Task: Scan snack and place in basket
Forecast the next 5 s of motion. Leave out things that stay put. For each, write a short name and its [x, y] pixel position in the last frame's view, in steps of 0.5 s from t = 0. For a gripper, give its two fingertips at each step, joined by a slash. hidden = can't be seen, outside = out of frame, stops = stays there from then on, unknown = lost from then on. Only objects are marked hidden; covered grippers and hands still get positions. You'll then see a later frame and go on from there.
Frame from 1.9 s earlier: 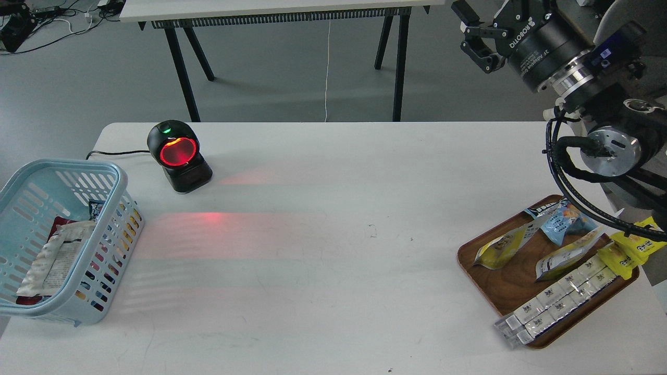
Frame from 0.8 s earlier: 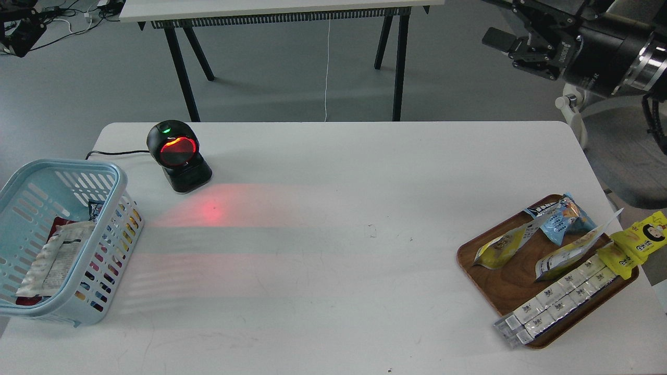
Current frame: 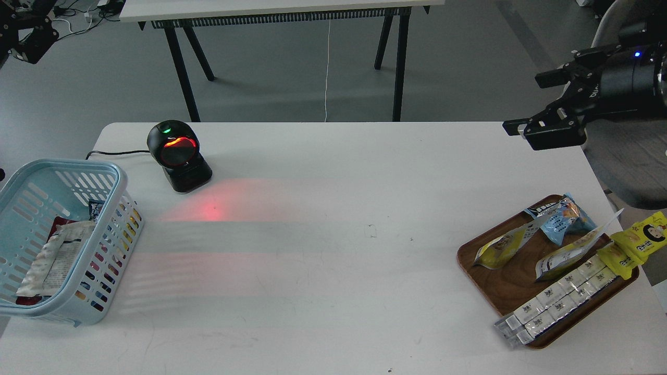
yellow and white snack pouch: [510, 244] [510, 244] [510, 244] [510, 244] [510, 244] [507, 244] [504, 242] [503, 239] [505, 236] [505, 230] [501, 222]
robot's left gripper: outside/[61, 1] outside/[75, 8] outside/[84, 13] outside/[91, 14] outside/[84, 15] stops
robot's right gripper: [508, 125]/[539, 84] [515, 192]/[537, 144] [528, 236]/[547, 190] [534, 246]/[548, 199] [523, 250]/[536, 206] [518, 248]/[528, 214] [516, 236]/[521, 221] [510, 228]/[513, 220] [518, 228]/[519, 225] [520, 222]/[520, 222] [514, 210]/[514, 209]

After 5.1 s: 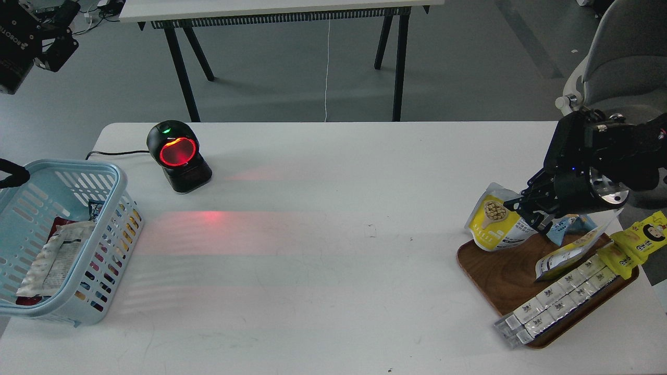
yellow and white snack pouch: [500, 220] [438, 220] [372, 226] [318, 251] [314, 270] [318, 274] stops
robot's left gripper: outside/[81, 13] outside/[81, 13] outside/[88, 13] outside/[87, 10] outside/[87, 9] outside/[87, 9] outside/[90, 11] outside/[90, 11] outside/[100, 12] outside outside
robot's right gripper: [512, 208]/[512, 207] [472, 192]/[472, 192] [381, 213]/[381, 212] [324, 233]/[324, 233] [318, 271]/[322, 222] [282, 236]/[294, 189] [323, 5]/[357, 2] outside outside outside outside

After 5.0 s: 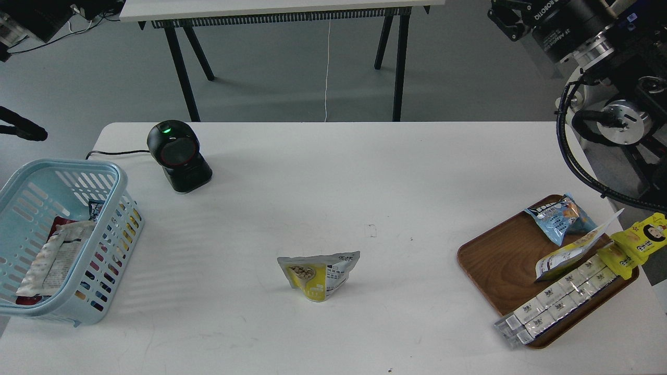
robot's left gripper: outside outside outside outside outside [317, 161]/[299, 110] [308, 255]/[296, 207] [313, 285]/[303, 240] [323, 280]/[315, 248] [315, 272]/[311, 257] [312, 264]/[312, 264]

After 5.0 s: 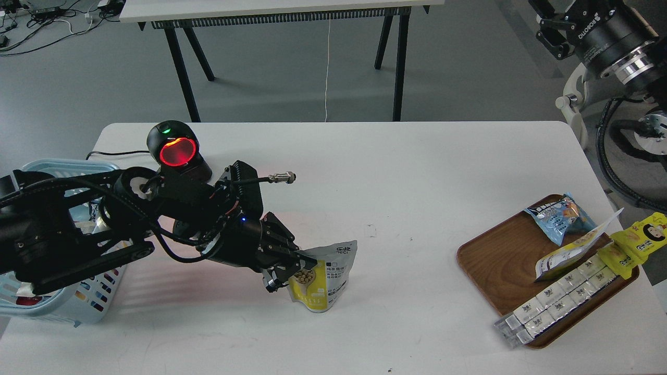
yellow and white snack pouch: [319, 274] [311, 267] [295, 196] [244, 163] [217, 157] [198, 129] [51, 87] [65, 154] [83, 221] [94, 220] [93, 220]
robot's left gripper: [312, 264]/[312, 264] [303, 256]/[303, 256] [284, 190]/[284, 190] [233, 155]/[233, 155] [205, 150]/[205, 150] [191, 128]/[191, 128] [28, 79]/[28, 79] outside [15, 190]/outside [105, 43]/[80, 49] outside

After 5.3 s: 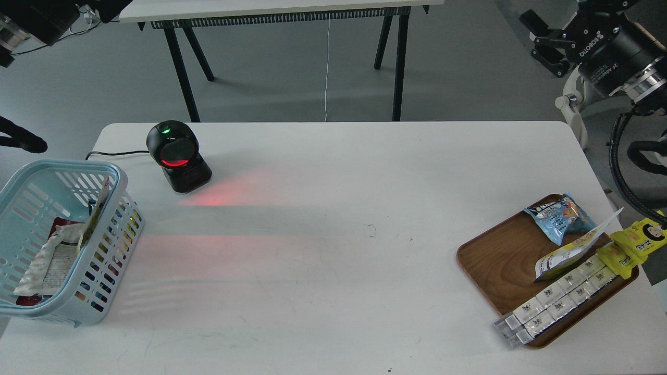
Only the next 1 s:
robot's left gripper: outside outside/[151, 4] outside/[158, 11]
robot's right gripper: outside/[528, 12] outside/[508, 16] outside/[491, 33]

